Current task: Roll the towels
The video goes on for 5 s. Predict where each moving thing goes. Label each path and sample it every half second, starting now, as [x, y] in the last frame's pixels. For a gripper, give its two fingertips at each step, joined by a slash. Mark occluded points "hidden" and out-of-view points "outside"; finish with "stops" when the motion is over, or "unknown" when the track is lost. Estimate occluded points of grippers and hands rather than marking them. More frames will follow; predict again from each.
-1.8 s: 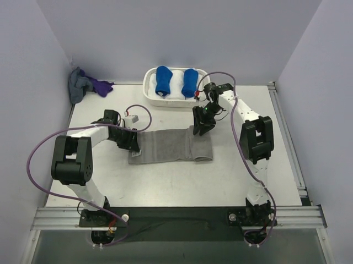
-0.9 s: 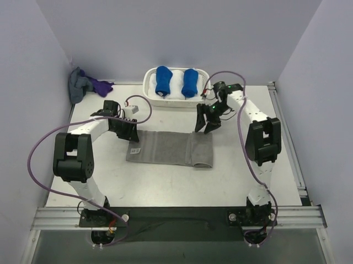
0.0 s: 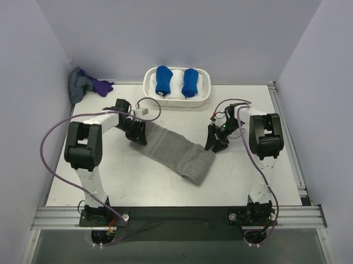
grey towel: [173, 152] [180, 152] [180, 152] [181, 148] stops
robot's left gripper: [143, 143]/[146, 144] [154, 126]/[160, 128] [157, 132]/[160, 134] [165, 123]/[171, 125] [140, 119]/[148, 128] [148, 142]/[154, 154] [162, 146]/[166, 150] [165, 150]/[169, 152] [166, 149]/[169, 151] [160, 146]/[167, 150] [134, 124]/[141, 127]
robot's right gripper: [205, 151]/[211, 154] [208, 155]/[214, 159] [199, 160]/[203, 161] [199, 167]/[200, 168] [203, 152]/[209, 153] [193, 158]/[200, 157] [194, 163]/[202, 162] [196, 165]/[198, 165] [200, 165]/[201, 165] [198, 164]/[205, 164] [172, 153]/[179, 156]

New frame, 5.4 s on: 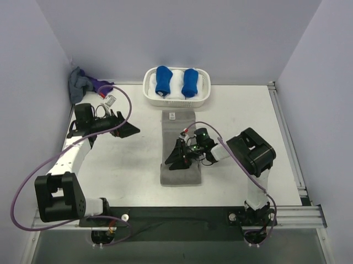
grey towel: [180, 148] [180, 148] [181, 148] [181, 148] [181, 148] [180, 147] [178, 146] [175, 145] [174, 144] [175, 146] [176, 146]
robot's left gripper: [132, 127]/[140, 130] [150, 144]/[155, 161] [170, 174]/[166, 192] [176, 174]/[173, 185] [173, 176]/[173, 179] [174, 174]/[174, 175] [173, 175]/[173, 176] [169, 174]/[169, 174] [161, 167]/[162, 166] [143, 155]/[144, 154] [152, 154]/[152, 170]
robot's right gripper: [165, 163]/[170, 169] [172, 160]/[176, 161] [186, 174]/[189, 177] [186, 174]/[190, 177] [204, 153]/[209, 151] [204, 182]/[211, 162] [194, 186]/[193, 167] [189, 177]/[189, 171] [181, 173]/[182, 171] stops

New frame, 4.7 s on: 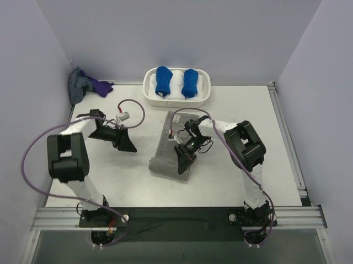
grey towel: [176, 146] [176, 146] [176, 145] [178, 140] [177, 137] [174, 143] [171, 146] [170, 147] [170, 151] [174, 152] [175, 153]
robot's left gripper: [134, 147]/[137, 150] [160, 158]/[157, 174] [166, 160]/[163, 170] [171, 159]/[169, 165] [170, 158]/[169, 161] [167, 164]/[167, 166] [165, 166]/[165, 167] [159, 163]/[160, 163] [138, 144]/[140, 146] [148, 148]/[149, 165] [166, 159]/[163, 172]
robot's right gripper: [180, 173]/[180, 172] [180, 171]/[181, 172] [180, 167]/[182, 168] [192, 151]/[196, 151] [199, 152]/[203, 147] [190, 169]/[191, 157] [177, 169]/[178, 157] [175, 165]/[175, 162] [175, 167]/[176, 165] [177, 165]/[178, 165] [178, 166]/[179, 166]

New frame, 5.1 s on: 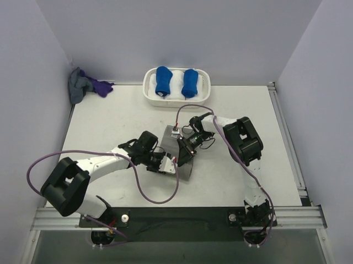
grey towel: [175, 153] [176, 153] [175, 154] [174, 153] [174, 152] [174, 151] [174, 153] [172, 157] [170, 158] [171, 159] [172, 161]
robot's left gripper: [167, 163]/[165, 170] [166, 167]/[165, 172] [168, 169]/[167, 173] [168, 165]/[168, 168] [169, 163]/[169, 164] [168, 162]/[169, 162] [166, 164]/[167, 163] [138, 134]/[140, 136] [143, 147]/[146, 162] [163, 156]/[159, 172] [165, 164]/[163, 168]
robot's right gripper: [178, 166]/[179, 166] [183, 149]/[187, 148] [174, 147]/[179, 146] [193, 128]/[203, 126] [202, 143]/[209, 136] [181, 168]/[183, 149] [180, 164]/[180, 162] [178, 164]/[179, 161] [175, 163]/[175, 162] [174, 164]/[175, 164] [178, 155]/[181, 154]

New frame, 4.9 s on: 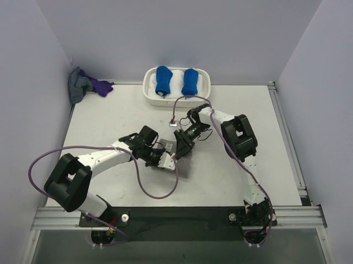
robot's left gripper: [165, 162]/[163, 167] [165, 167]/[164, 171] [166, 163]/[166, 163] [168, 160]/[169, 160] [164, 156]/[164, 157] [128, 141]/[130, 146] [152, 150]/[151, 168] [162, 149]/[159, 165] [165, 150]/[163, 160] [166, 149]/[166, 158] [165, 148]/[166, 161]
robot's right gripper: [177, 158]/[179, 157] [202, 129]/[208, 122] [198, 165]/[202, 148] [175, 170]/[173, 153] [173, 163]/[172, 156] [172, 156]/[173, 153] [170, 156]/[172, 155] [168, 157]/[170, 157] [176, 149]/[182, 146] [187, 154]/[197, 151] [186, 156]/[188, 156]

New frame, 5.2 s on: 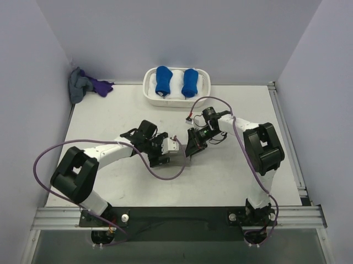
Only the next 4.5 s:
grey towel: [171, 156] [171, 157] [173, 155] [175, 150] [180, 112] [180, 73] [178, 76] stops
robot's left gripper: [164, 149]/[165, 165] [164, 150]/[164, 164] [167, 150]/[166, 163] [168, 150]/[170, 160] [174, 122]/[182, 128] [173, 75]/[183, 76] [174, 84]/[183, 84] [173, 85]/[182, 84] [169, 79]/[184, 79] [156, 48]/[175, 50]
robot's right gripper: [185, 156]/[186, 156] [186, 156]/[187, 157] [187, 150]/[189, 152] [188, 139]/[196, 146] [219, 114]/[229, 121] [221, 119]/[231, 126] [221, 120]/[231, 127] [221, 121]/[231, 127] [221, 121]/[231, 128] [224, 119]/[236, 123]

